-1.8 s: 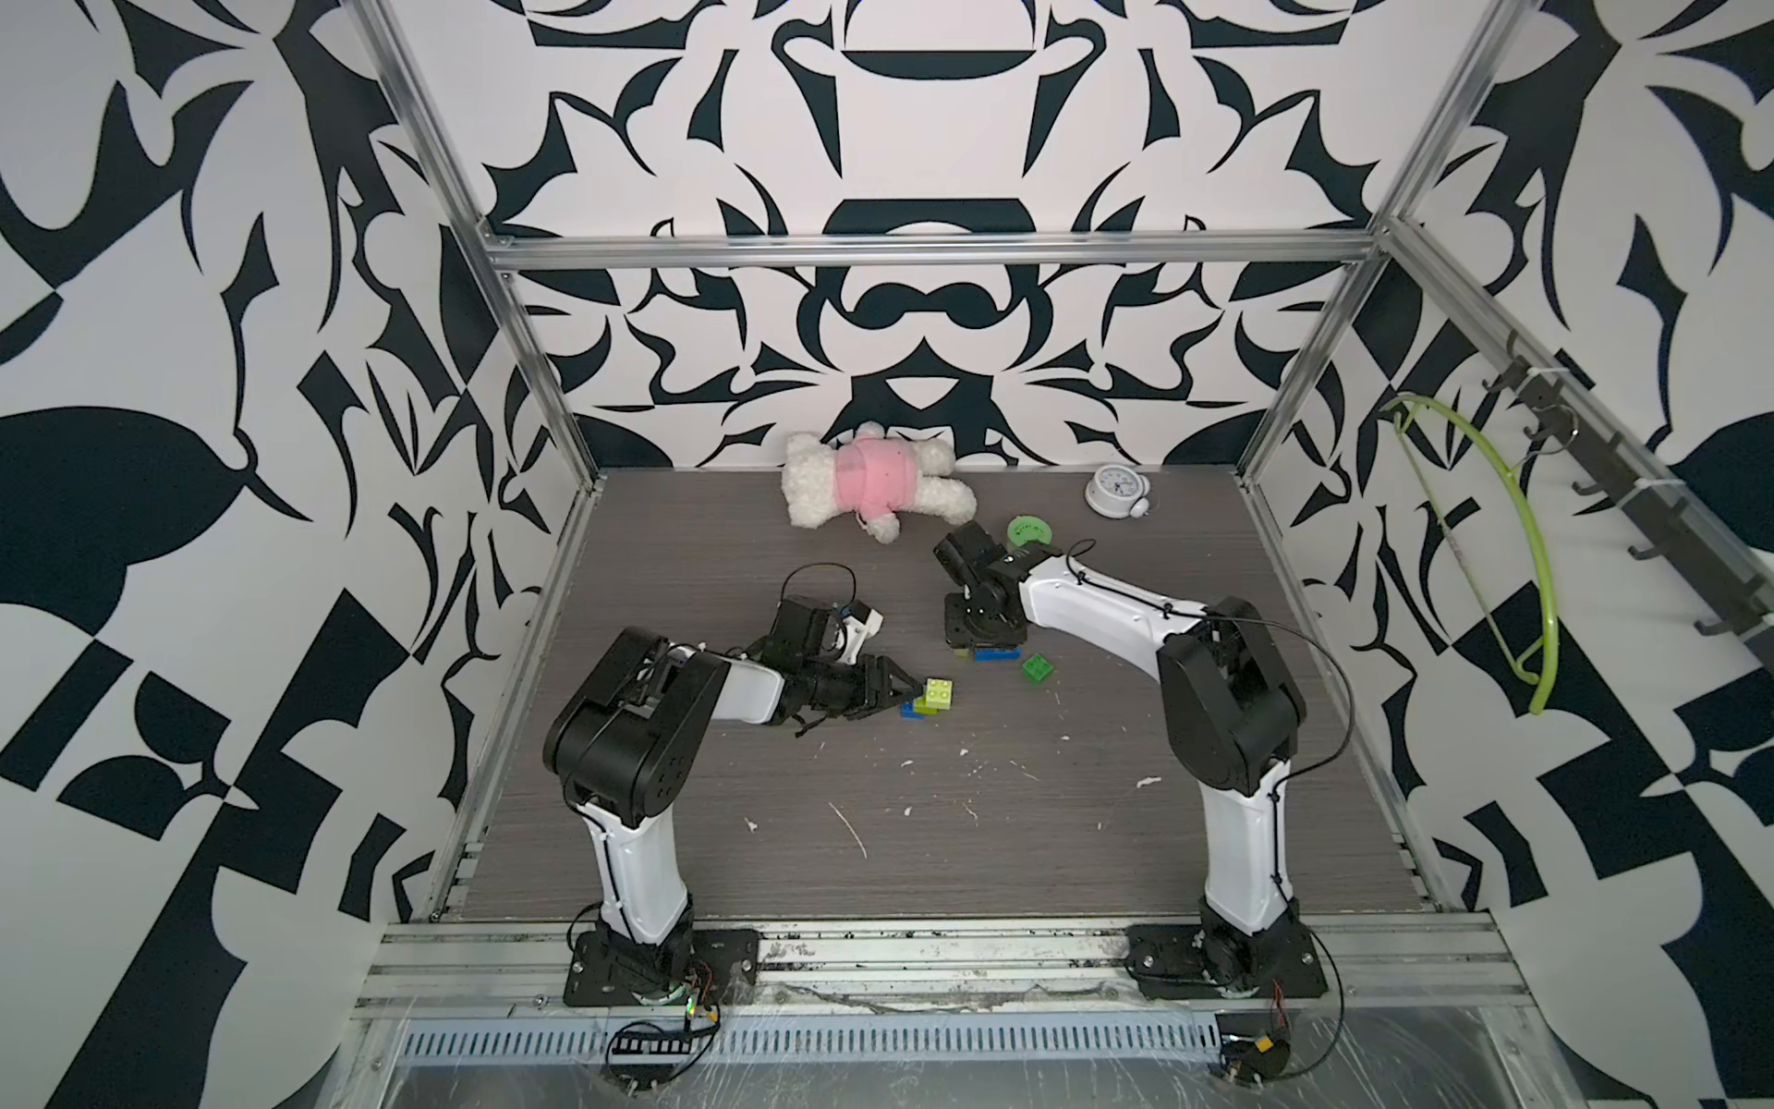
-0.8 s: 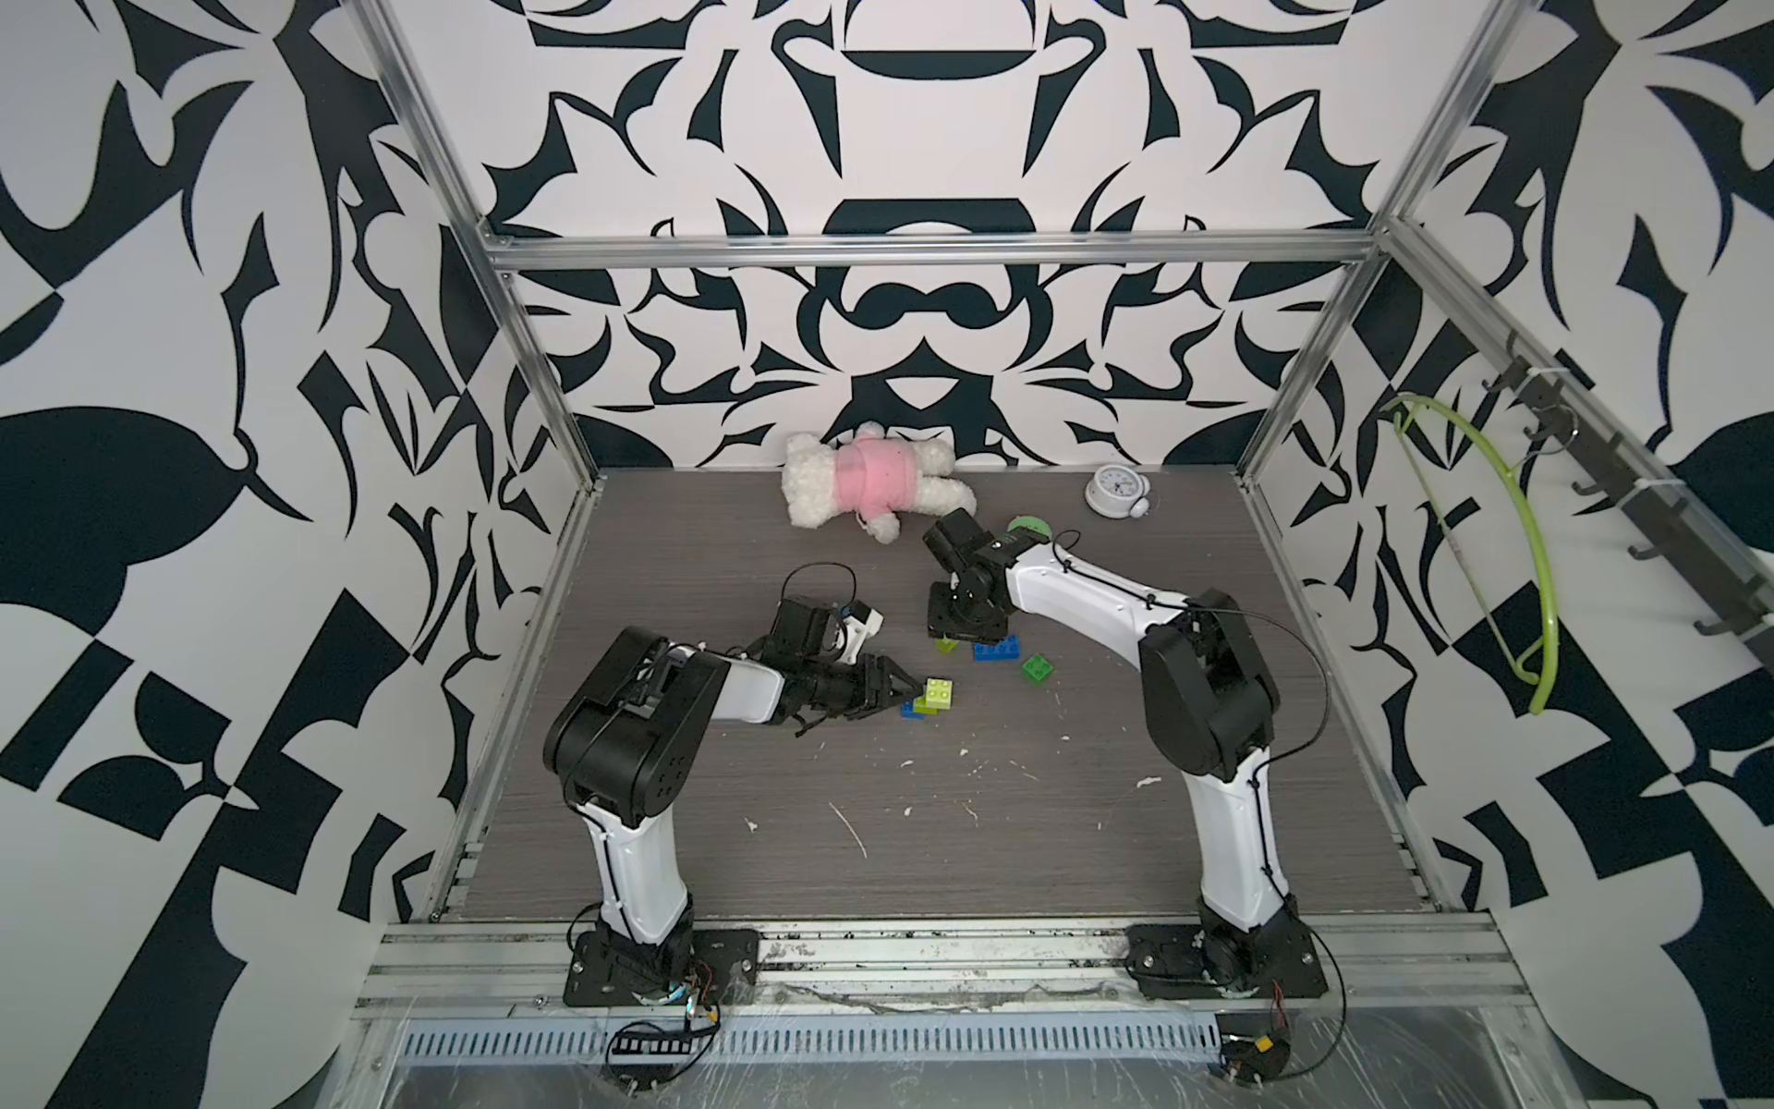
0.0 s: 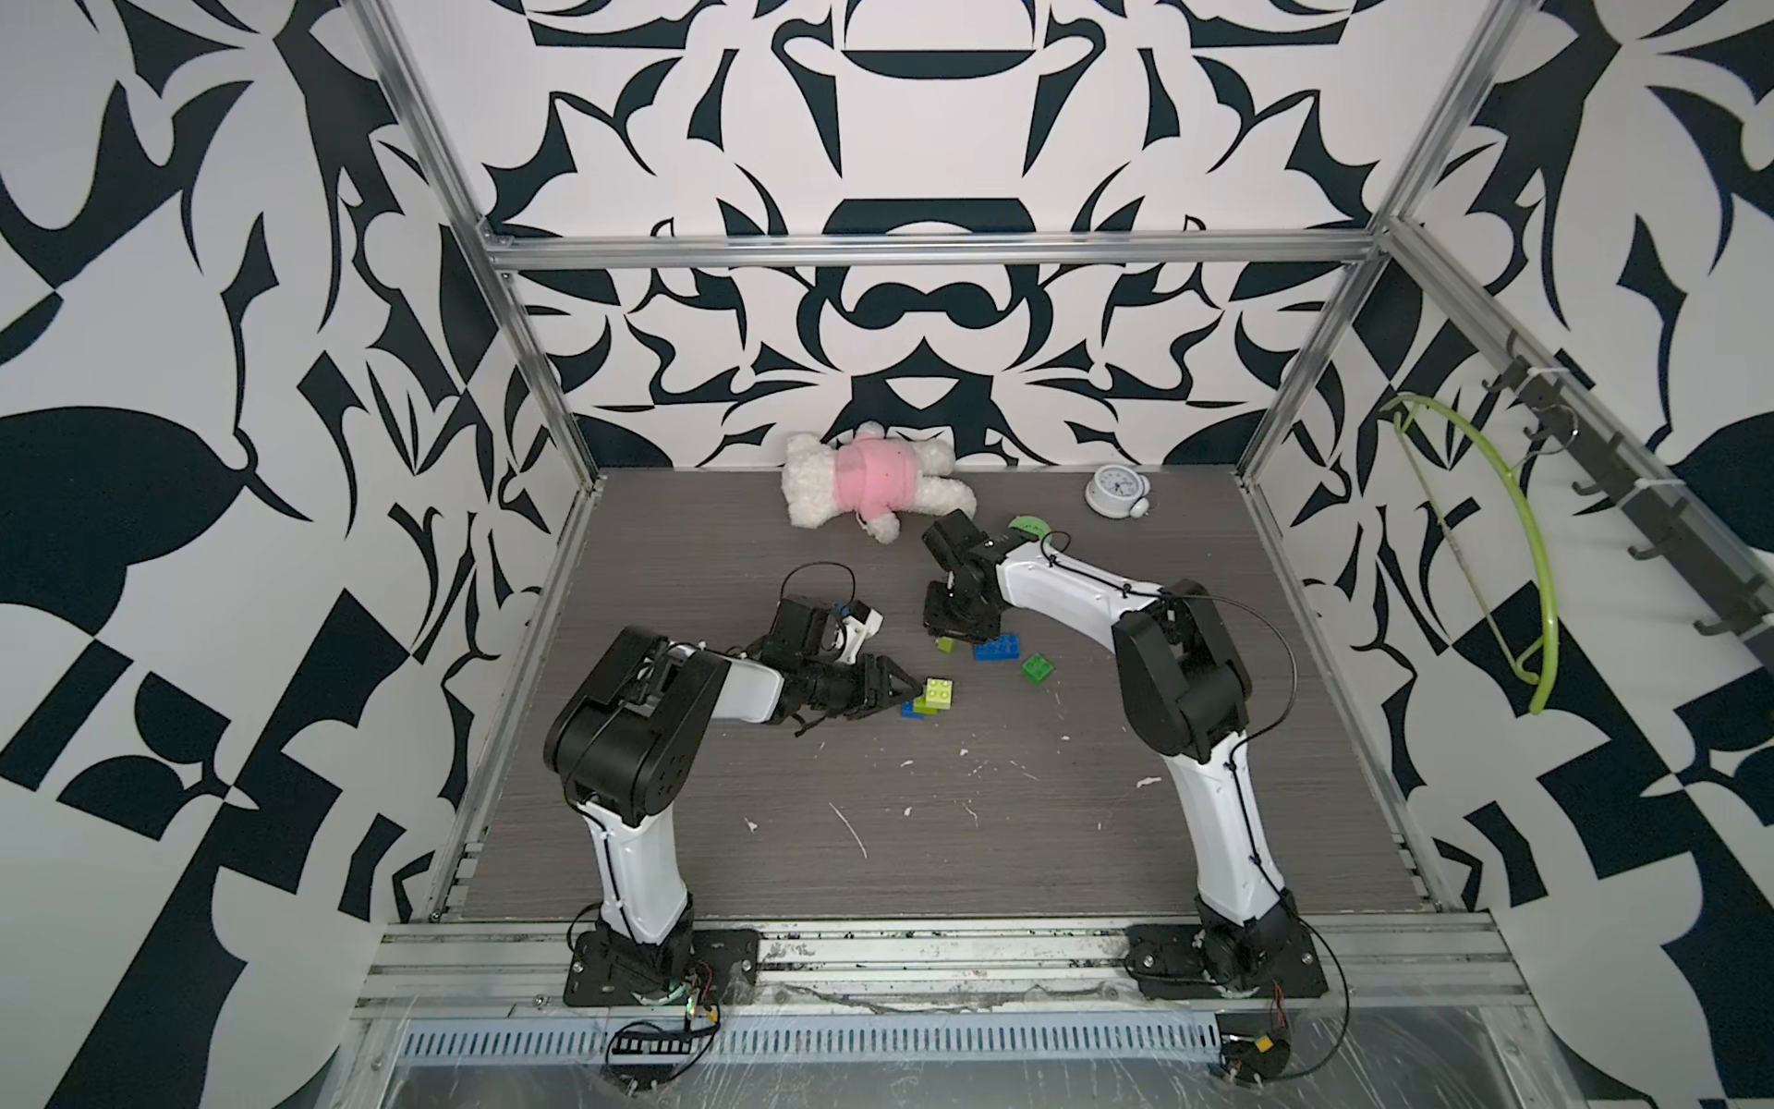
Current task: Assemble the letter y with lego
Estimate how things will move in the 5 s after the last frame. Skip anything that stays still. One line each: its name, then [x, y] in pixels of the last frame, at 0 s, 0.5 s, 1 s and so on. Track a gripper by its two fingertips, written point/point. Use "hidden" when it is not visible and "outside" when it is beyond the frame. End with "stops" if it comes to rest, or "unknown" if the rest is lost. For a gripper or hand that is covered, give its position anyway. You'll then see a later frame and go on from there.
small lime lego brick: [945, 640] [1000, 676] [1054, 711] [1087, 730] [1102, 738] [1113, 742] [1114, 743] [1115, 743] [1116, 745] [1110, 724] [1034, 667]
robot's right gripper: [934, 631]/[956, 635] [955, 622]/[969, 626] [1067, 688]/[1080, 696] [1079, 713]/[1092, 722] [1089, 722]/[1112, 736] [1112, 699]/[1147, 709] [1084, 721]/[1116, 704] [1096, 744]/[1124, 722] [1100, 752]/[1125, 732] [1106, 741]/[1121, 729] [1024, 631]/[1043, 627]

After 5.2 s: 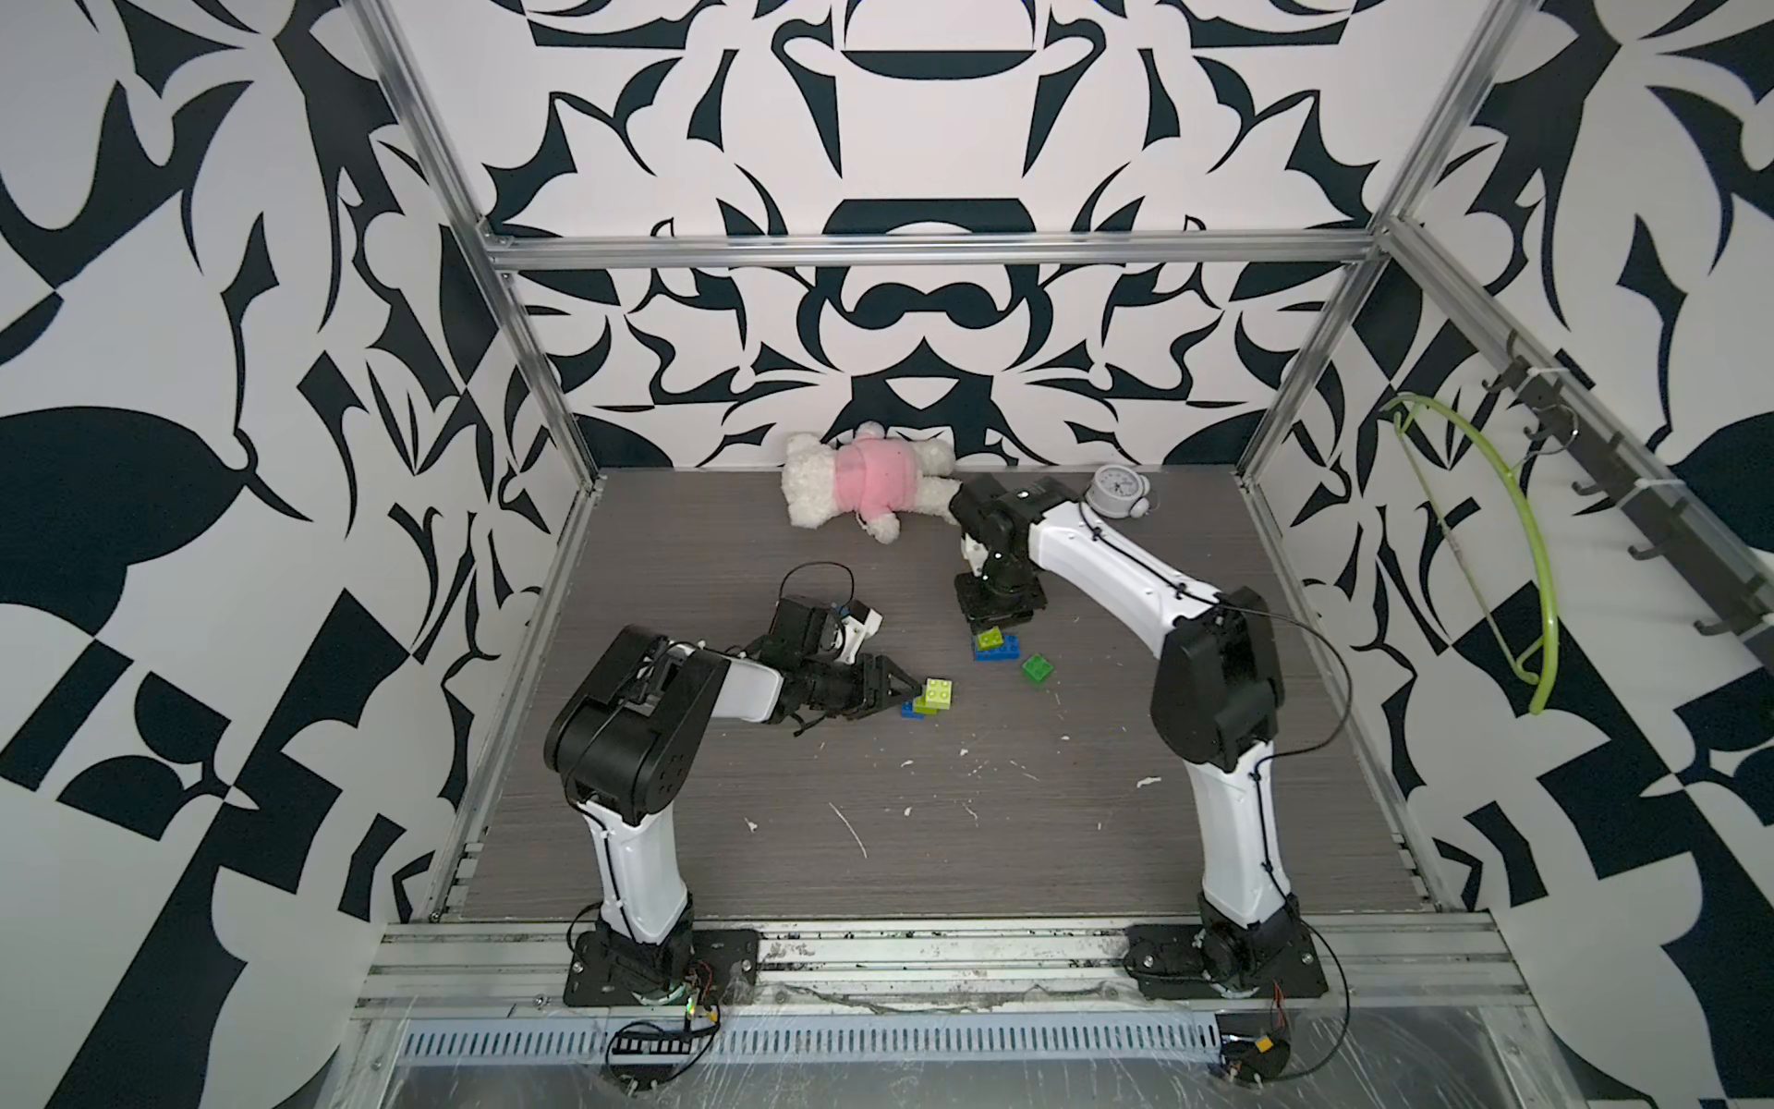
robot's right gripper: [978, 629]/[997, 626] [966, 641]/[985, 637] [970, 634]/[989, 630] [970, 636]/[989, 632] [967, 633]/[986, 630] [964, 634]/[983, 632] [975, 640]/[994, 637] [973, 638]/[992, 636] [965, 631]/[993, 628] [994, 614]/[1028, 617] [1025, 639]/[1054, 651]

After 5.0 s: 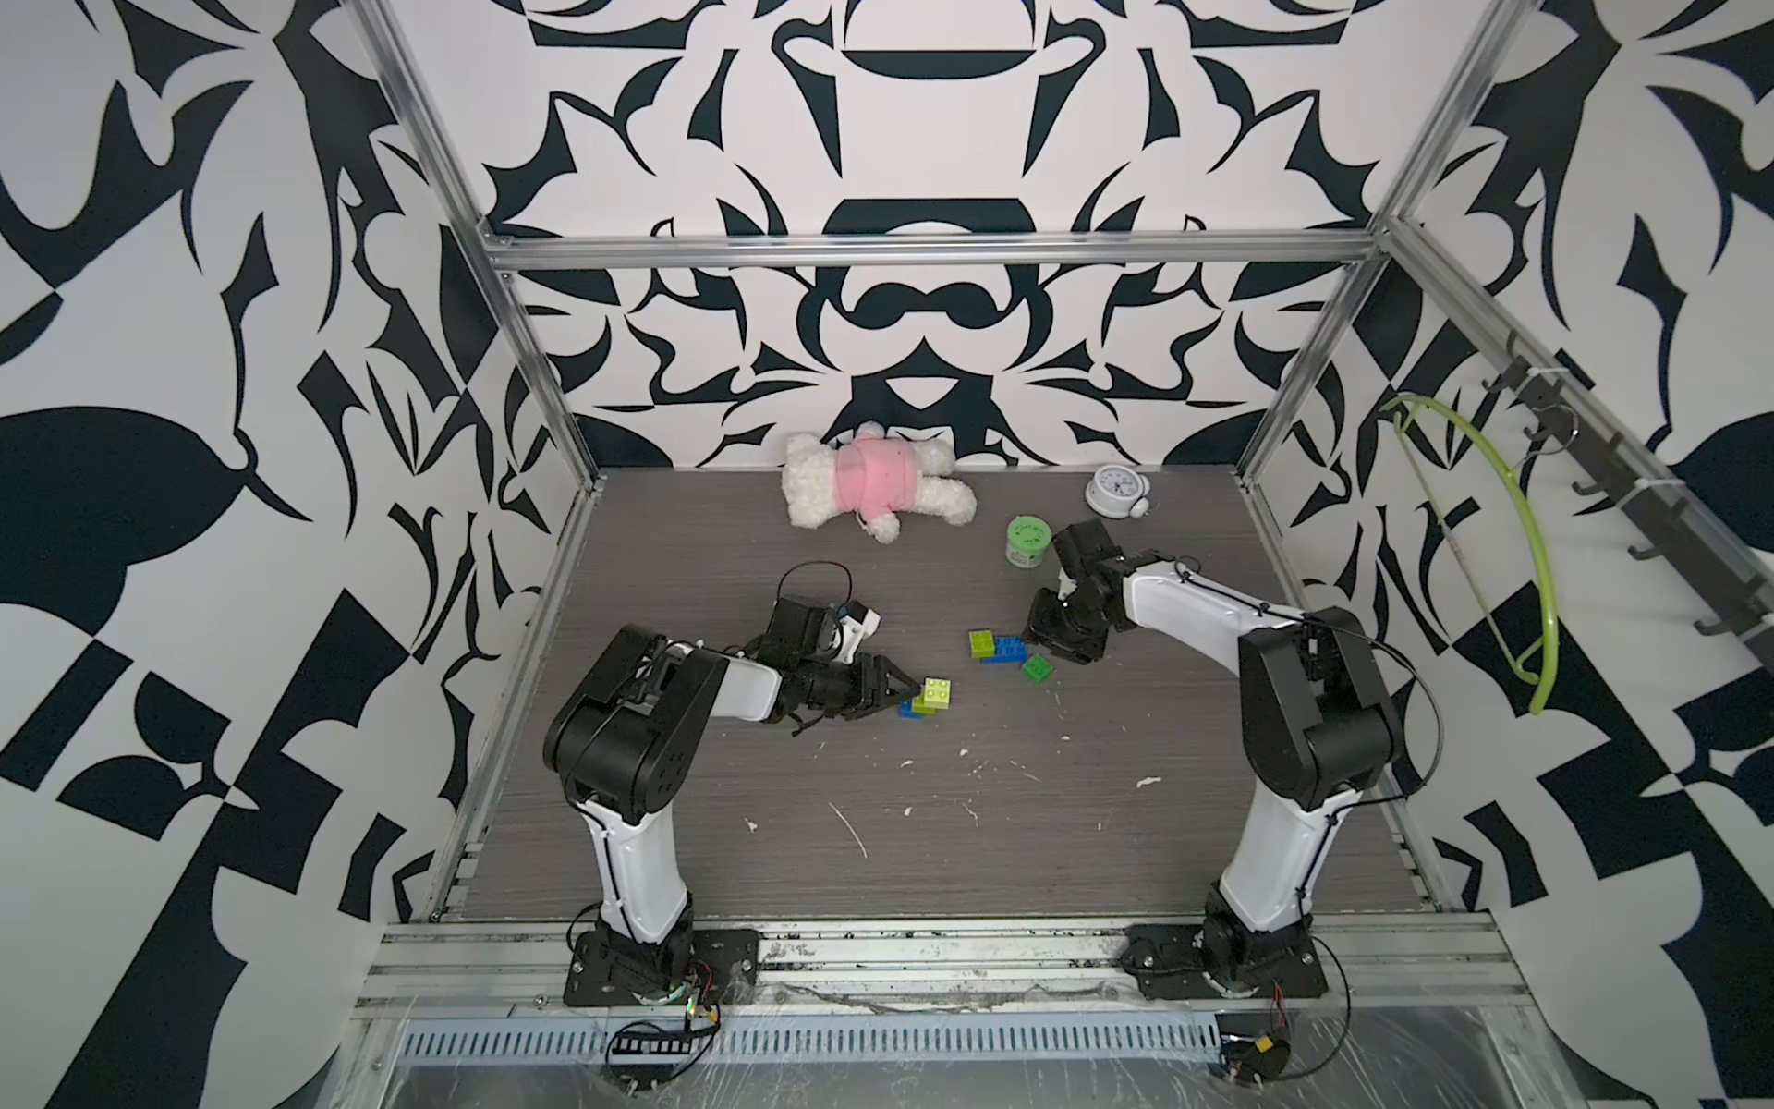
small dark green lego brick: [1037, 668] [1037, 668] [1037, 668] [1035, 669] [1039, 674] hidden hidden [1087, 676] [1084, 668] hidden hidden
robot's right gripper: [1024, 638]/[1053, 650] [1025, 656]/[1058, 666] [1021, 666]/[1054, 674] [1018, 657]/[1049, 665] [1032, 671]/[1053, 674] [1029, 629]/[1050, 625] [1072, 666]/[1092, 662] [1073, 676]/[1099, 670] [1076, 675]/[1095, 671] [1044, 619]/[1062, 613] [1011, 630]/[1028, 623]

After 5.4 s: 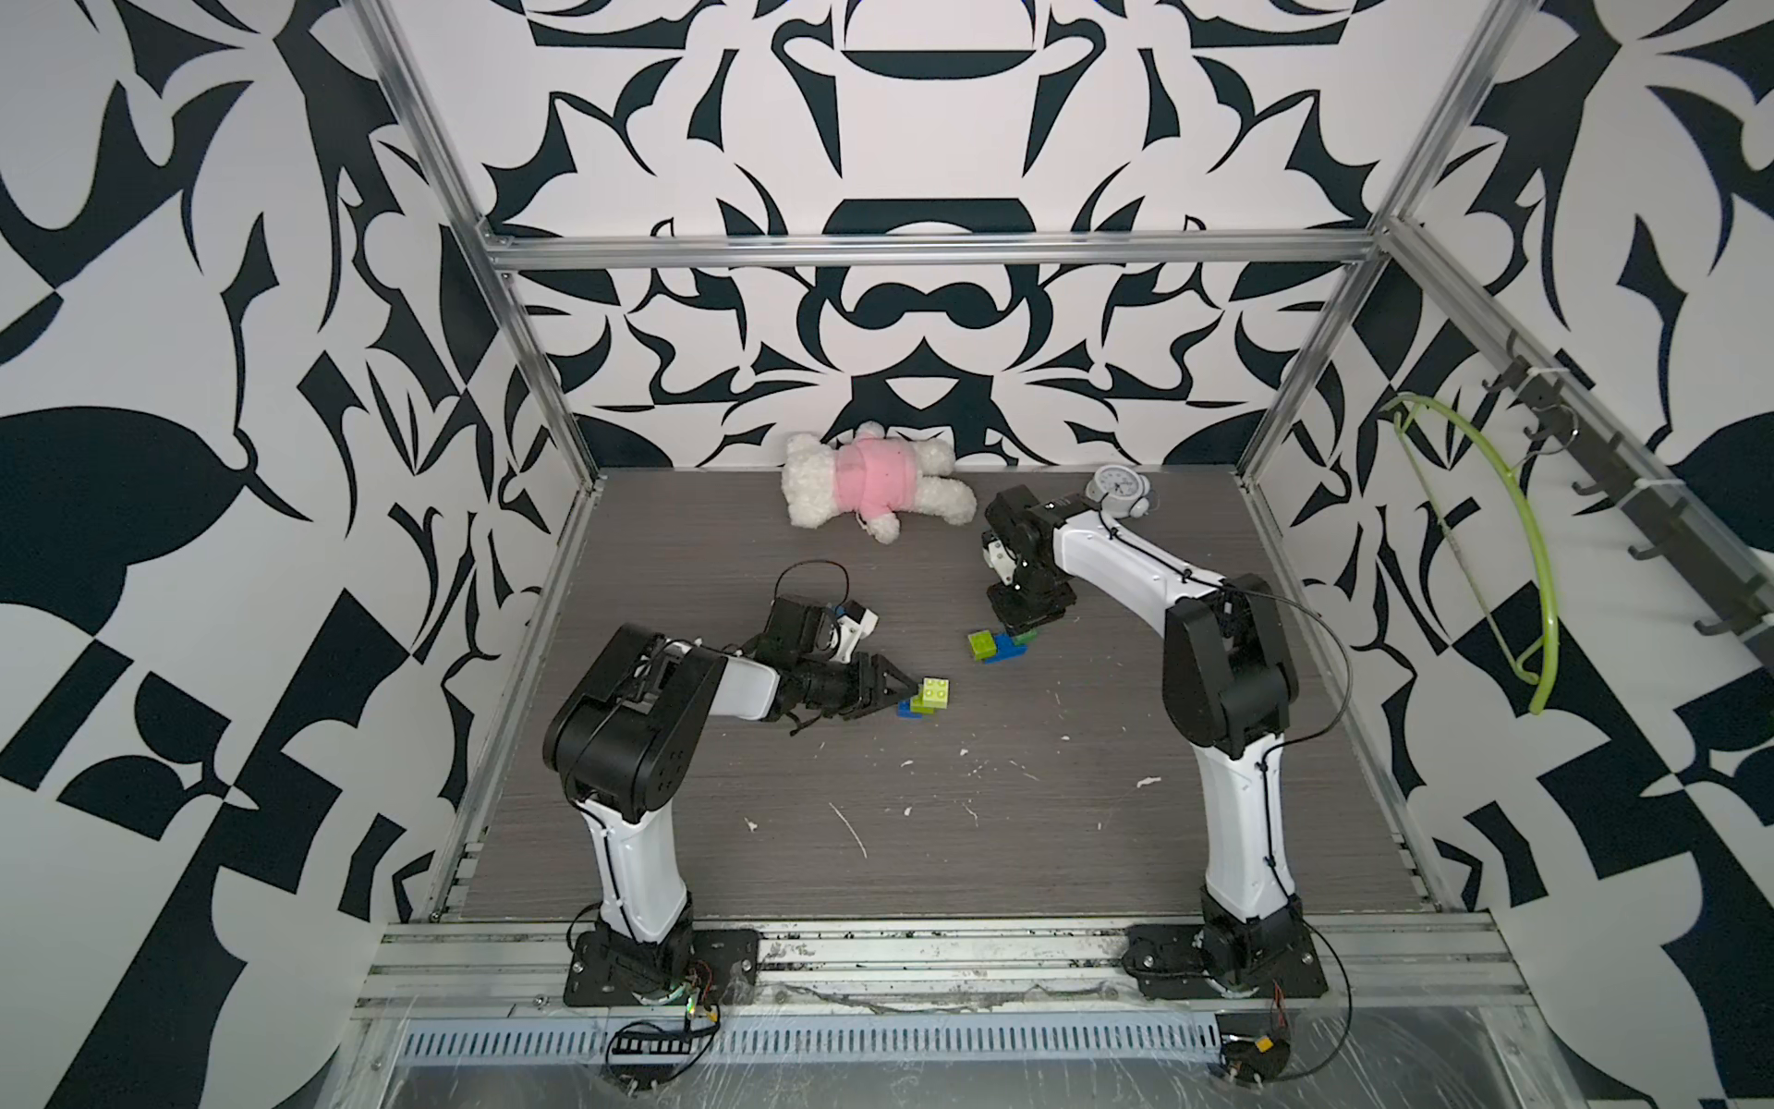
blue rectangular lego brick: [1003, 646] [1003, 647] [1001, 648] [1010, 655] [1056, 685] stops
small lime lego brick: [981, 643] [981, 644] [981, 645] [990, 652] [1034, 679] stops
small dark green lego brick: [1023, 632] [1023, 636] [1025, 637] [1035, 645] [1081, 676] [1081, 676] [1081, 676] [1081, 676] [1081, 676] hidden hidden
robot's right gripper: [1012, 630]/[1029, 623] [1013, 634]/[1030, 626] [1013, 635]/[1030, 628] [1024, 642]/[1042, 635] [1071, 677]/[1091, 673] [1070, 650]/[1100, 644] [1055, 654]/[1071, 632] [1056, 677]/[1051, 647] [1061, 686]/[1053, 656] [1060, 692]/[1053, 663] [1060, 700]/[1052, 673]

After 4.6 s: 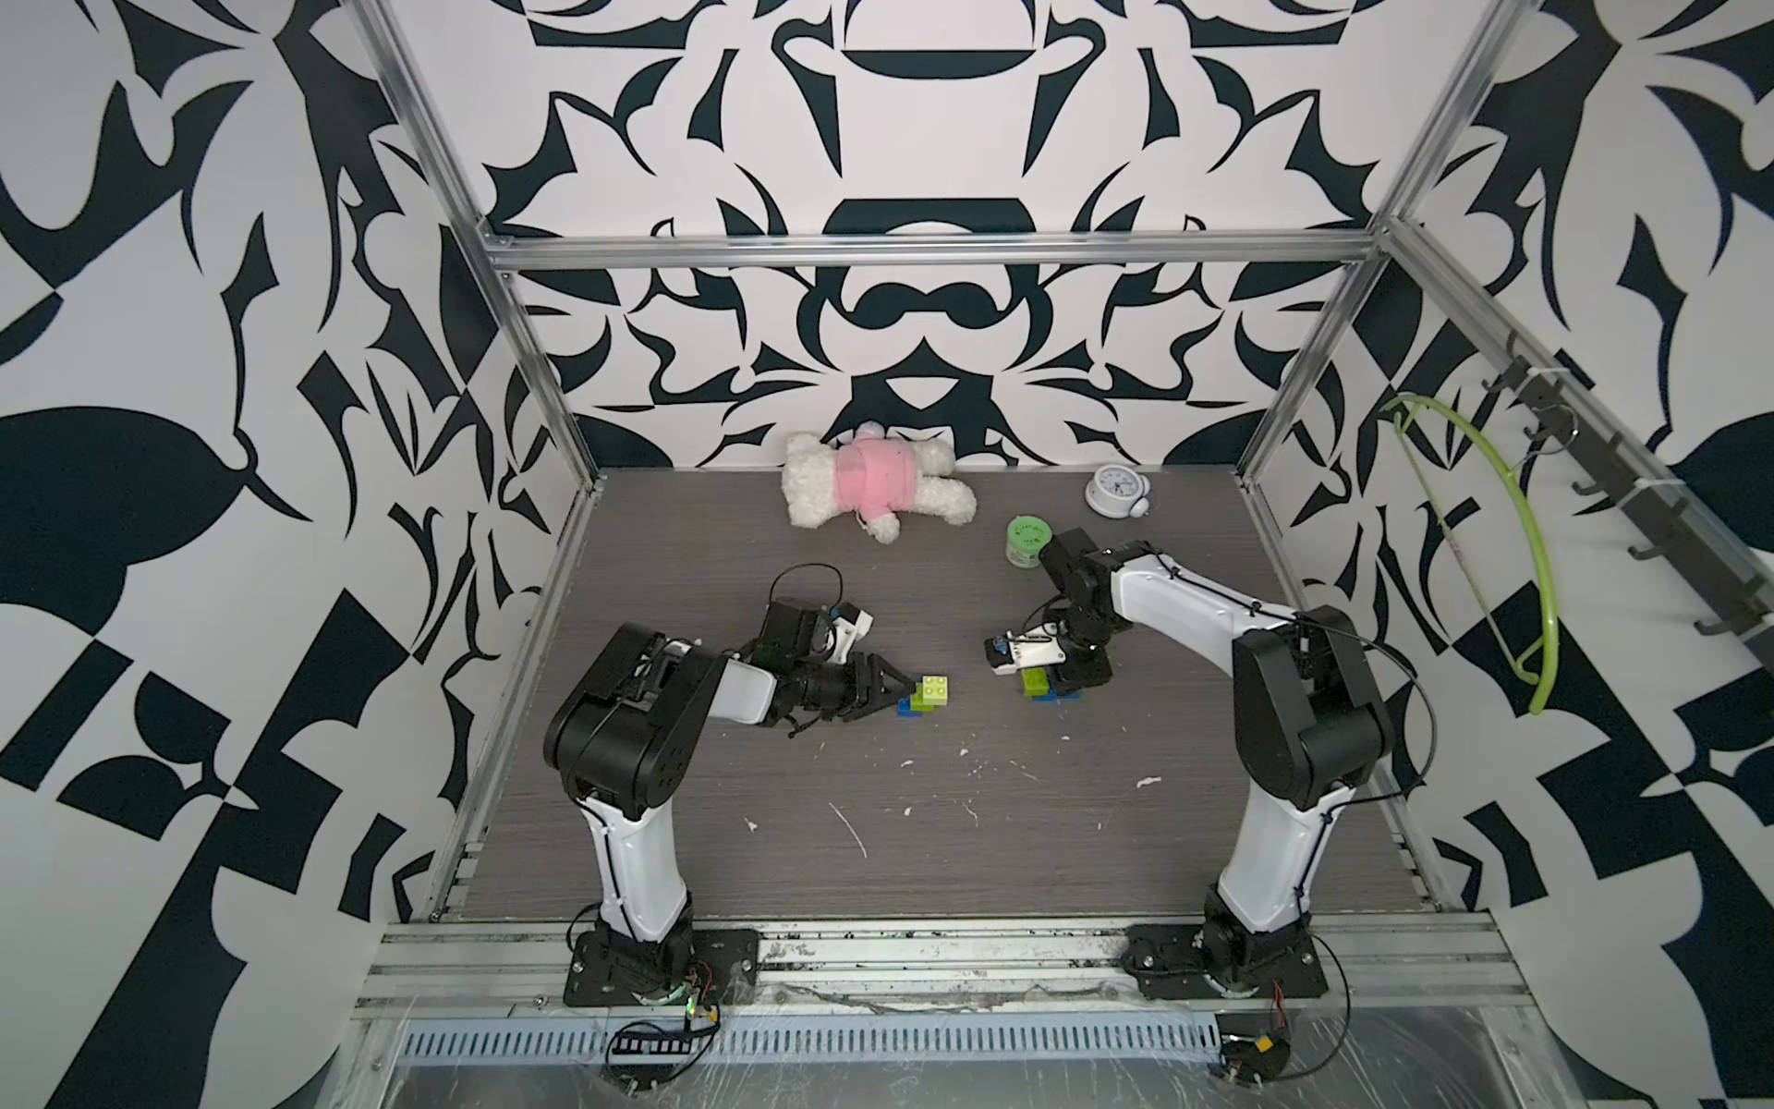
blue rectangular lego brick: [1056, 685] [1056, 685] [1056, 685] [1042, 663] [965, 657] [940, 674] stops
small lime lego brick: [1034, 679] [1037, 682] [1037, 682] [1023, 657] [942, 649] [918, 665] stops
robot's right gripper: [1060, 693]/[1052, 664] [1059, 698]/[1052, 673] [1057, 699]/[1051, 677] [1042, 674]/[1039, 654] [965, 666]/[965, 645] [940, 690]/[940, 669] stops

